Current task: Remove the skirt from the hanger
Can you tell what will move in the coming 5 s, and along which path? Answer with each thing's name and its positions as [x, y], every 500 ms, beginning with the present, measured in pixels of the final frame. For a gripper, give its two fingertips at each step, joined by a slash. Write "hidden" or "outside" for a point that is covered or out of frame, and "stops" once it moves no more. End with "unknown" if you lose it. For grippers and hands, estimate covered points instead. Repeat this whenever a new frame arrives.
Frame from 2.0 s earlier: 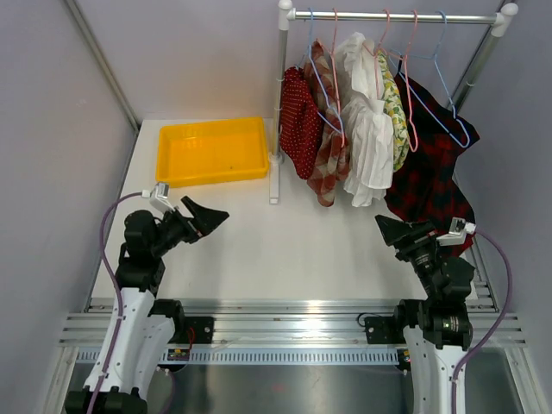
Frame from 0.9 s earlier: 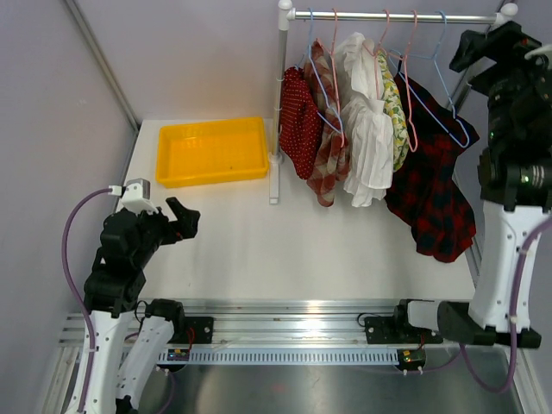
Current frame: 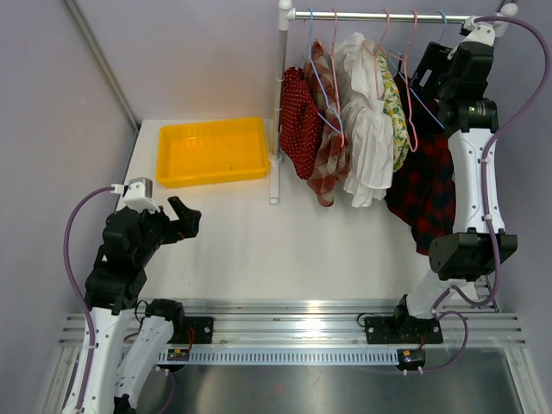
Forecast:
red and black plaid skirt: [430, 173] [422, 174] [414, 175] [408, 190] [404, 215] [399, 223] [398, 222] [387, 238] [386, 248] [386, 249] [372, 246]
blue wire hanger: [431, 83] [436, 86] [441, 88] [442, 106] [443, 141] [440, 146] [439, 150] [434, 158] [445, 154] [439, 149] [419, 169]
robot's left gripper: [170, 217]/[199, 212] [170, 217]/[199, 212] [168, 203]/[198, 198] [301, 145]/[328, 169] [378, 203]/[400, 233] [395, 213]/[416, 243] [408, 239]/[409, 240] [393, 237]/[393, 238] [397, 253]/[397, 254] [391, 262]/[391, 262] [358, 266]/[358, 267]
robot's right gripper: [417, 74]/[447, 83] [428, 82]/[428, 82] [439, 68]/[439, 68] [437, 106]/[437, 106] [436, 135]/[436, 135] [432, 140]/[432, 140] [432, 142]/[432, 142] [427, 151]/[427, 151] [445, 151]/[445, 151] [439, 143]/[439, 143] [415, 156]/[415, 156]

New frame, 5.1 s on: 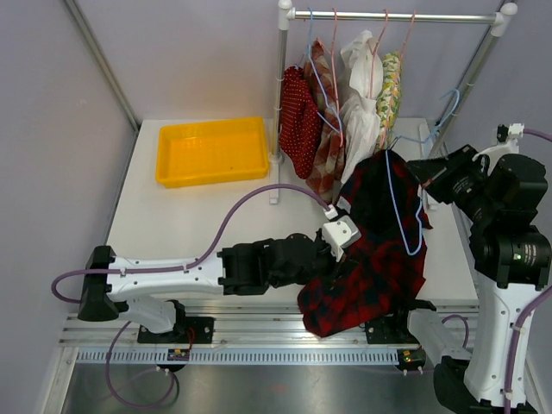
red and black plaid skirt: [369, 246] [356, 247] [314, 244] [241, 223] [196, 188] [173, 157] [220, 106] [217, 146] [214, 151] stops
blue wire hanger: [416, 173] [409, 198] [392, 227] [372, 246] [380, 242] [382, 244] [386, 245] [404, 223] [454, 150] [454, 97] [460, 69]
robot's left gripper: [357, 261]/[357, 261] [341, 192]/[342, 192] [250, 217]/[250, 218] [201, 169]/[202, 169] [135, 140]/[135, 139] [145, 75]/[145, 75] [164, 14]/[164, 14] [179, 100]/[210, 95] [174, 137]/[206, 128] [178, 210]/[210, 205] [176, 223]/[208, 219]
robot's right gripper: [410, 164]/[410, 164] [413, 201]/[413, 201] [380, 213]/[380, 213] [365, 249]/[365, 249] [377, 235]/[377, 235] [379, 239]/[379, 239] [380, 241]/[380, 241] [400, 219]/[400, 219] [453, 149]/[453, 149] [455, 78]/[455, 78] [463, 51]/[463, 51]

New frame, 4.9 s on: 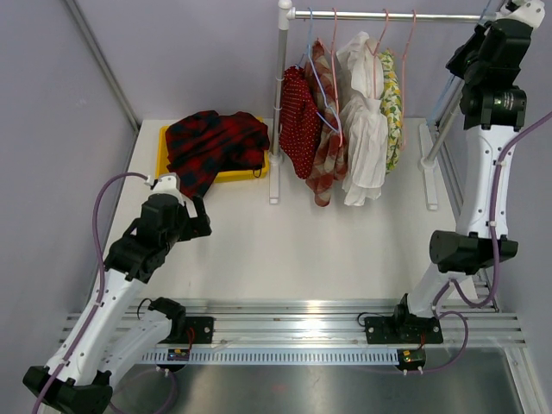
lemon print skirt: [390, 110] [391, 107] [392, 108] [392, 110] [392, 107] [395, 109] [407, 101] [407, 157] [376, 184] [381, 181] [368, 219]
pink wire hanger: [403, 82] [403, 76] [405, 76] [405, 78] [406, 77] [410, 78] [434, 79] [432, 128] [401, 162] [395, 168] [398, 158]
robot's left gripper: [176, 223]/[208, 219] [176, 223]/[208, 219] [177, 223]/[209, 219] [177, 223]/[209, 219] [177, 223]/[209, 219] [177, 223]/[209, 219] [182, 221]/[213, 217] [316, 178]/[342, 200] [367, 197]/[385, 226] [391, 215]/[391, 215] [321, 250]/[321, 250]
robot's right gripper: [462, 52]/[462, 52] [457, 58]/[457, 58] [445, 70]/[467, 87] [464, 59]/[497, 77] [388, 80]/[414, 90] [406, 86]/[406, 86] [430, 74]/[430, 74] [433, 136]/[433, 136] [398, 171]/[398, 171] [393, 175]/[393, 175] [408, 165]/[408, 165]

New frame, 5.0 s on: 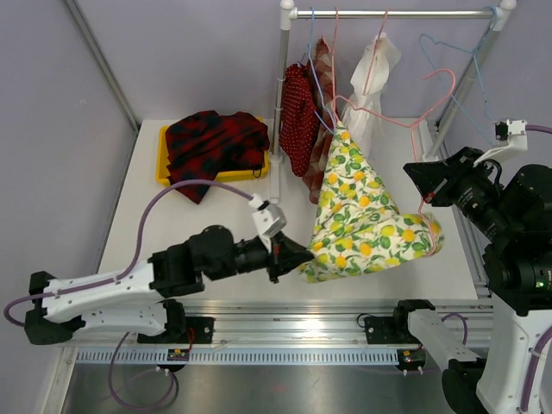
lemon print skirt: [367, 223] [332, 277] [252, 236] [220, 107] [233, 139] stops
pink wire hanger: [398, 157] [447, 116] [434, 99] [420, 99] [421, 97] [430, 74] [423, 68] [437, 72] [427, 69] [429, 71] [433, 72]
robot's left gripper: [315, 254]/[315, 254] [284, 277]/[284, 277] [249, 164]/[249, 164] [192, 39]/[192, 39] [197, 121]/[225, 120] [169, 147]/[204, 141] [175, 206]/[208, 203] [171, 224]/[204, 221] stops
robot's right gripper: [410, 163]/[410, 163] [455, 125]/[455, 125] [436, 112]/[436, 112] [420, 110]/[420, 110] [421, 108]/[421, 108] [429, 79]/[429, 79] [418, 76]/[418, 76] [429, 78]/[466, 92] [396, 53]/[428, 63] [363, 80]/[387, 88] [366, 68]/[383, 74]

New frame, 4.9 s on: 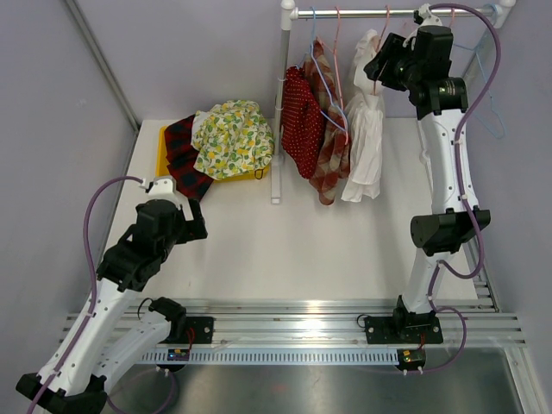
white ruffled skirt: [366, 119] [366, 119] [372, 117] [383, 150] [380, 172] [394, 171] [368, 199] [359, 205] [362, 187] [351, 227] [336, 259]
pink wire hanger: [375, 66] [377, 66] [386, 62] [406, 98] [408, 124] [420, 121] [412, 133] [406, 147] [417, 148] [413, 154] [412, 89]
robot's left gripper: [169, 224]/[202, 219] [169, 224]/[202, 219] [169, 223]/[202, 219] [256, 187]/[287, 201] [369, 197]/[395, 221] [387, 219]/[387, 219] [361, 276]/[362, 277] [345, 290]/[345, 290] [341, 270]/[341, 270] [352, 177]/[353, 177] [288, 260]/[288, 261]
robot's right gripper: [366, 69]/[383, 75] [368, 76]/[370, 77] [378, 71]/[378, 71] [395, 104]/[395, 104] [392, 129]/[392, 129] [403, 123]/[403, 123] [399, 141]/[399, 141] [397, 150]/[397, 150] [415, 137]/[416, 137] [416, 169]/[416, 169] [410, 83]/[411, 83]

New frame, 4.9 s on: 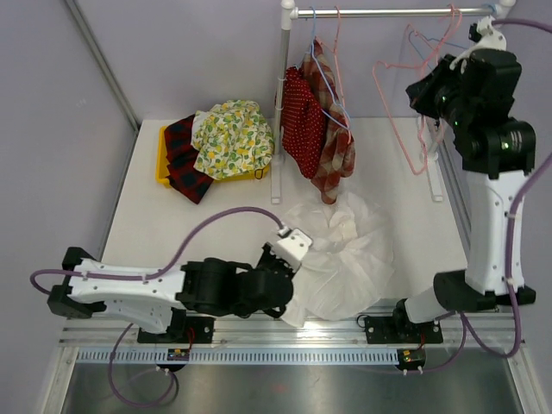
white ruffled skirt: [338, 257] [319, 272] [282, 245] [220, 154] [217, 149] stops
pink wire hanger: [414, 93] [393, 56] [398, 76] [406, 74] [407, 74] [397, 72] [393, 72] [394, 72] [395, 72] [398, 74] [404, 74]
red and beige checked skirt: [330, 125] [332, 124] [332, 123] [334, 124] [334, 123] [334, 122] [334, 122] [333, 122] [341, 116] [350, 128] [369, 147]
pink wire hanger: [337, 75] [338, 75] [338, 77] [339, 75] [339, 74] [339, 73] [339, 73] [339, 73] [349, 67] [364, 76] [393, 99]
blue wire hanger: [323, 74] [324, 74] [325, 76] [327, 74] [328, 72] [328, 72] [328, 72] [325, 73] [320, 74] [311, 75] [296, 72]
robot's left gripper: [293, 260]/[293, 260] [265, 260]/[265, 260] [248, 186]/[248, 186] [180, 35]/[181, 35] [175, 86]/[205, 86] [167, 115]/[200, 111] [174, 181]/[209, 178] [175, 220]/[208, 216] [178, 225]/[211, 222] [183, 220]/[216, 219] [292, 174]/[321, 195]
robot's right gripper: [412, 89]/[412, 89] [391, 51]/[391, 51] [395, 76]/[397, 77] [397, 103]/[430, 117] [392, 126]/[424, 138] [374, 84]/[404, 91] [351, 54]/[379, 62] [332, 71]/[345, 74] [343, 70]/[343, 70] [362, 66]/[362, 66] [391, 93]/[391, 93]

